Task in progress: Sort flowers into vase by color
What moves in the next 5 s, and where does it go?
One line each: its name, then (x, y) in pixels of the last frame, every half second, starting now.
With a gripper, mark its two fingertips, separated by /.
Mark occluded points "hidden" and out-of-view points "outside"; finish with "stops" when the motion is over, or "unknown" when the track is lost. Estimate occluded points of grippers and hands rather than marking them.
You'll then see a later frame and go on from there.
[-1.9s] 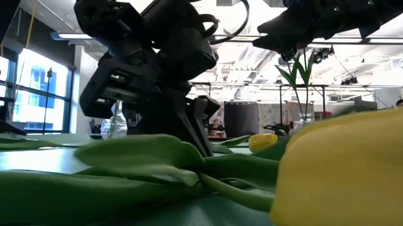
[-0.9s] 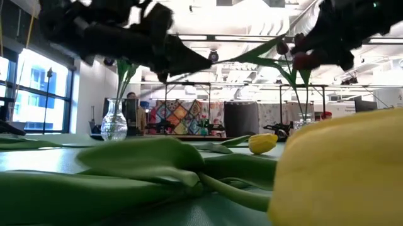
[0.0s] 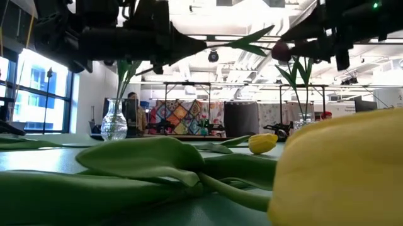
dark red tulip: (224, 48) (224, 45) (219, 50) (215, 55) (213, 58) (214, 61) (232, 63) (273, 65) (315, 67) (327, 70) (320, 73)
yellow tulip: (224, 146) (224, 146) (224, 146) (224, 146) (224, 146) (224, 146) (235, 146) (262, 146) (290, 146) (301, 146) (301, 146)
robot's left gripper: (206, 47)/(206, 47) (201, 51)/(202, 51) (202, 55)/(202, 55) (209, 48)/(209, 48) (212, 54)/(212, 54) (214, 57)/(214, 57) (209, 89)/(210, 88) (206, 104)/(208, 102) stops
robot's right gripper: (281, 39)/(287, 52) (278, 8)/(282, 21) (256, 43)/(261, 59) (220, 33)/(223, 50) (214, 49)/(218, 60) (214, 55)/(214, 55) (232, 72)/(232, 72) (292, 55)/(292, 55) (317, 60)/(317, 60) (329, 64)/(329, 64) (317, 54)/(317, 54)

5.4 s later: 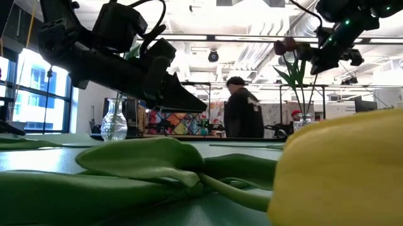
dark red tulip: (314, 75) (314, 77) (314, 78) (308, 79) (301, 80) (296, 82) (293, 84) (291, 86) stops
robot's left gripper: (203, 110)/(206, 108) (203, 110)/(206, 108) (203, 110)/(206, 108) (203, 110)/(206, 108) (203, 110)/(206, 108) (203, 110)/(207, 107) (203, 112)/(206, 109) (202, 114)/(205, 111) (200, 118)/(204, 116) (185, 131)/(187, 130) (144, 117)/(145, 115)
robot's right gripper: (312, 74)/(312, 74) (313, 77)/(314, 77) (309, 77)/(319, 77) (300, 71)/(309, 73) (299, 67)/(307, 67) (291, 69)/(299, 69) (296, 69)/(301, 68) (310, 77)/(313, 76) (329, 73)/(335, 71) (330, 58)/(339, 58) (318, 84)/(325, 89)

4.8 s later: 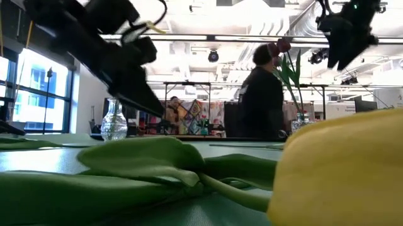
dark red tulip: (120, 191) (120, 191) (120, 191) (120, 191) (120, 191) (122, 172) (146, 145) (197, 152) (217, 154) stops
yellow tulip: (271, 173) (271, 173) (271, 173) (271, 173) (271, 173) (247, 148) (221, 119) (245, 141) (259, 150) (266, 150) (269, 150)
robot's left gripper: (165, 116)/(166, 114) (144, 124)/(145, 123) (160, 139)/(144, 139) (174, 151)/(167, 154) (177, 143)/(176, 145) (176, 135)/(176, 138) (153, 44)/(152, 36) (143, 37)/(143, 29) (149, 45)/(150, 38) (143, 56)/(144, 51) (144, 57)/(145, 52)
robot's right gripper: (330, 69)/(339, 71) (304, 88)/(305, 100) (308, 92)/(304, 106) (305, 99)/(278, 108) (281, 156)/(244, 149) (256, 185)/(254, 184) (235, 77)/(235, 77) outside (196, 96)/(198, 98) (252, 134)/(254, 134) (219, 111)/(221, 113)

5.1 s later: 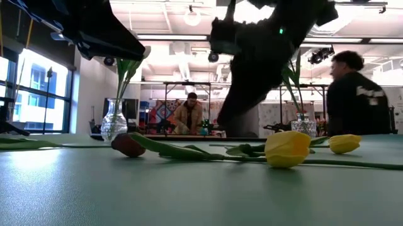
dark red tulip: (217, 154) (217, 154) (205, 130) (191, 95) (211, 149) (211, 149) (212, 147) (220, 118) (254, 50) (298, 34) (314, 38)
yellow tulip: (269, 150) (269, 150) (263, 124) (255, 87) (274, 146) (274, 146) (273, 144) (266, 126) (260, 73) (297, 101) (331, 149)
robot's left gripper: (143, 57)/(145, 52) (144, 66)/(146, 62) (140, 81)/(142, 78) (129, 89)/(131, 87) (139, 75)/(142, 71) (142, 77)/(145, 73) (141, 80)/(143, 76) (130, 92)/(133, 91) (141, 93)/(144, 91) (144, 102)/(148, 101) (152, 104)/(156, 104)
robot's right gripper: (220, 122)/(222, 124) (216, 161)/(218, 160) (213, 158)/(214, 158) (199, 51)/(199, 51) (234, 28)/(234, 28) (231, 144)/(230, 143) (229, 156)/(229, 155) (217, 120)/(217, 120) (215, 27)/(215, 27) (284, 8)/(285, 8) (312, 35)/(312, 35)

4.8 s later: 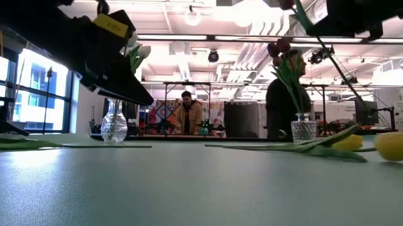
dark red tulip: (318, 39) (309, 36) (317, 6) (299, 4) (292, 3) (291, 5) (287, 9) (284, 13) (282, 19) (280, 25) (277, 34)
robot's left gripper: (149, 103)/(153, 102) (188, 79)/(193, 76) outside outside outside outside outside (302, 25)/(302, 24) (296, 47)/(296, 47) (293, 56)/(293, 56) (290, 62)/(290, 62)
robot's right gripper: (309, 32)/(309, 32) (294, 31)/(294, 31) outside outside outside outside outside outside (268, 1)/(263, 16) outside/(272, 8) (272, 15)/(272, 16)

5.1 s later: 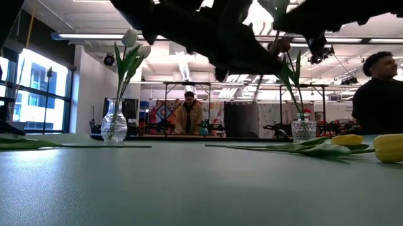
dark red tulip: (276, 36) (310, 60) (315, 57) (319, 55) (322, 55) (321, 60) (319, 66) (315, 71) (307, 76) (312, 77) (312, 77)
robot's left gripper: (281, 70)/(282, 69) (250, 76)/(251, 74) (236, 94)/(236, 92) (228, 90)/(228, 88) (211, 102)/(210, 100) (206, 110)/(206, 108) (203, 120)/(204, 118) (184, 147)/(186, 146) (176, 131)/(178, 130) (107, 128)/(108, 128) (73, 126)/(74, 126)
robot's right gripper: (273, 25)/(273, 26) (306, 59)/(307, 59) (332, 51)/(332, 51) (342, 41)/(342, 41) (319, 47)/(319, 47) (307, 72)/(308, 72) (304, 77)/(316, 78) (312, 52)/(324, 57) outside/(312, 14) outside (294, 22)/(289, 39)

